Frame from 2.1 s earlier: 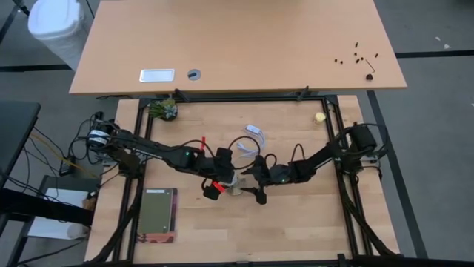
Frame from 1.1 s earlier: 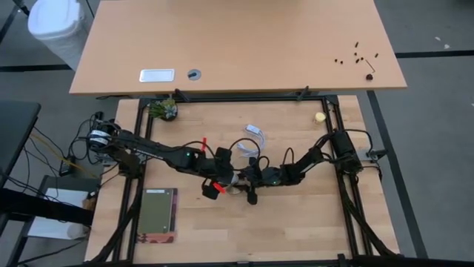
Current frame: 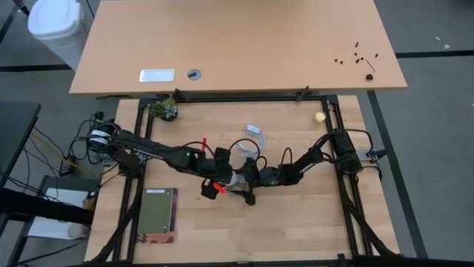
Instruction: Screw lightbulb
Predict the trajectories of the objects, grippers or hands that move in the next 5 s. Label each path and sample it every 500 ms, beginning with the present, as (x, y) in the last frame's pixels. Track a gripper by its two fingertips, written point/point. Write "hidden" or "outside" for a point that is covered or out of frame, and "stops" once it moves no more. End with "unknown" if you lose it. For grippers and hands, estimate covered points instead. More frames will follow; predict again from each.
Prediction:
robot's left gripper: (231, 168)/(226, 184) (231, 168)/(226, 184) (231, 166)/(227, 183) (233, 168)/(226, 185) (236, 169)/(228, 182) (237, 171)/(228, 182) (239, 174)/(231, 187) stops
robot's right gripper: (230, 190)/(232, 172) (230, 184)/(231, 173) (230, 184)/(231, 175) (230, 184)/(231, 175) (230, 184)/(231, 175) (230, 185)/(231, 176) (229, 185)/(230, 176) (226, 181)/(227, 172) (228, 187)/(228, 178) stops

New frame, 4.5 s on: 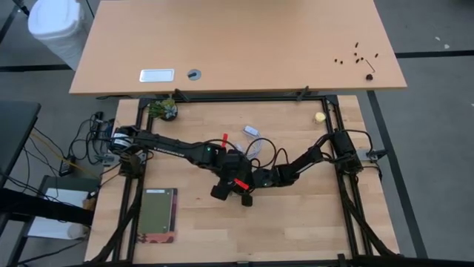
robot's left gripper: (238, 175)/(233, 188) (237, 175)/(234, 188) (240, 174)/(241, 187) (243, 172)/(241, 189) (242, 167)/(238, 186) (240, 167)/(237, 187) (239, 168)/(239, 190) (233, 175)/(233, 196) (222, 170)/(224, 191) (214, 170)/(218, 189) (220, 172)/(222, 187)
robot's right gripper: (228, 188)/(229, 179) (229, 188)/(229, 179) (228, 186)/(229, 177) (228, 186)/(229, 176) (228, 185)/(229, 176) (230, 186)/(231, 174) (232, 190)/(233, 174) (239, 189)/(240, 173) (246, 185)/(247, 168) (252, 183)/(254, 165) (246, 175)/(249, 157)

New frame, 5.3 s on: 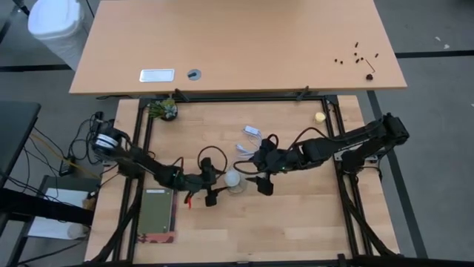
white light bulb: (233, 179) (233, 179) (236, 180) (238, 181) (248, 183) (253, 185) stops
round lamp socket base: (236, 184) (236, 184) (238, 184) (241, 184) (250, 187) (255, 189) (255, 189) (255, 189) (255, 189) hidden hidden
robot's left gripper: (227, 173)/(229, 187) (234, 174)/(236, 187) (239, 175)/(241, 185) (242, 175)/(243, 185) (250, 180)/(252, 189) (257, 181)/(259, 190) stops
robot's right gripper: (246, 180)/(249, 161) (247, 182)/(249, 164) (247, 184)/(248, 165) (247, 189)/(248, 170) (248, 196)/(247, 176) (254, 200)/(253, 180) (250, 196)/(250, 176) (251, 196)/(249, 176) (250, 195)/(248, 176) (251, 189)/(250, 174) (253, 186)/(252, 172)

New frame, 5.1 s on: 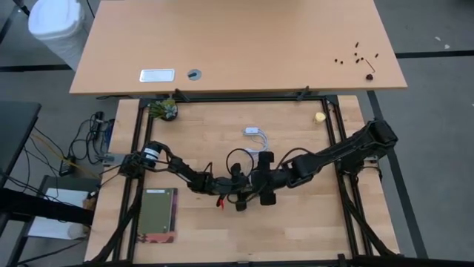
robot's left gripper: (255, 182)/(257, 192) (256, 184)/(257, 194) (258, 194)/(256, 204) (258, 193)/(256, 203) (258, 193)/(257, 202) (258, 193)/(257, 202) (258, 193)/(257, 202) (258, 190)/(257, 199) (257, 186)/(258, 196) stops
robot's right gripper: (253, 185)/(252, 172) (253, 189)/(253, 175) (257, 199)/(252, 185) (255, 197)/(250, 184) (255, 198)/(250, 184) (255, 198)/(251, 184) (259, 199)/(253, 181) (258, 199)/(257, 180) (249, 191)/(254, 173) (248, 189)/(259, 175) (248, 186)/(258, 174)

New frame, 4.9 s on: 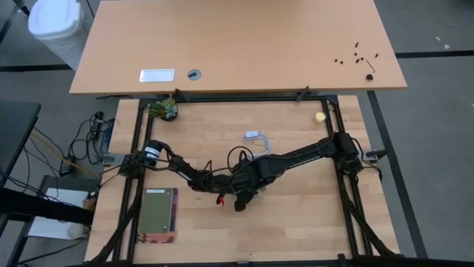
round lamp socket base: (256, 188) hidden hidden hidden (253, 196) stops
robot's right gripper: (248, 186)/(259, 173) (250, 187)/(257, 174) (251, 187)/(256, 174) (253, 191)/(257, 177) (257, 195)/(260, 181) (255, 196)/(254, 182) (258, 199)/(251, 186) (260, 198)/(248, 190) (259, 202)/(247, 189) (260, 203)/(249, 186) (261, 205)/(261, 185)

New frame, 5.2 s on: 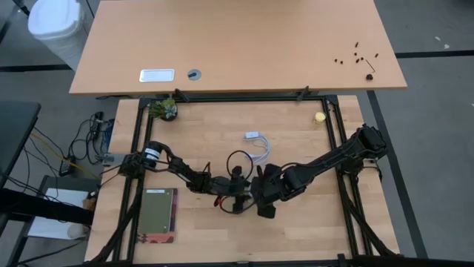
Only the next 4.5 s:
white light bulb: (253, 188) hidden hidden hidden (250, 174) (249, 173) (248, 176) (250, 175) (252, 169) (255, 163)
robot's right gripper: (258, 202)/(262, 183) (251, 189)/(258, 174) (252, 187)/(259, 174) (254, 190)/(260, 178) (254, 190)/(261, 177) (252, 186)/(259, 174) (243, 189)/(249, 177) (247, 183)/(250, 177) (259, 175)/(261, 169) (261, 180)/(263, 174)

